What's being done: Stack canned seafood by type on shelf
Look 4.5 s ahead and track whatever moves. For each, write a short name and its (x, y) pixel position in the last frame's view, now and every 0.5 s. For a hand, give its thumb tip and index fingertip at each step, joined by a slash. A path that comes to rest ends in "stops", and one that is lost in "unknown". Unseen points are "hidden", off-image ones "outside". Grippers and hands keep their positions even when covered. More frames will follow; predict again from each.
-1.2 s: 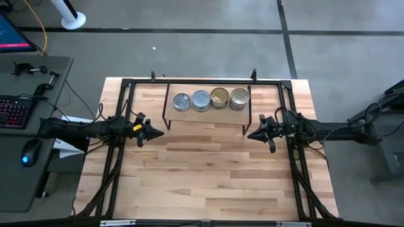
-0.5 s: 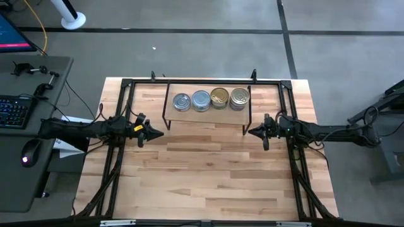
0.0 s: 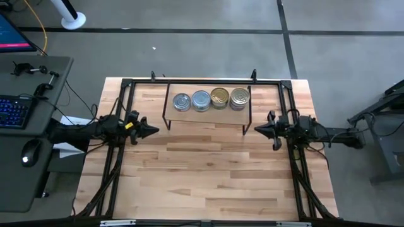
human hand: outside outside outside outside outside (16, 162)/(28, 149) (15, 158)/(28, 143) (15, 154)/(28, 139) (15, 155)/(27, 141) (15, 156)/(25, 143)

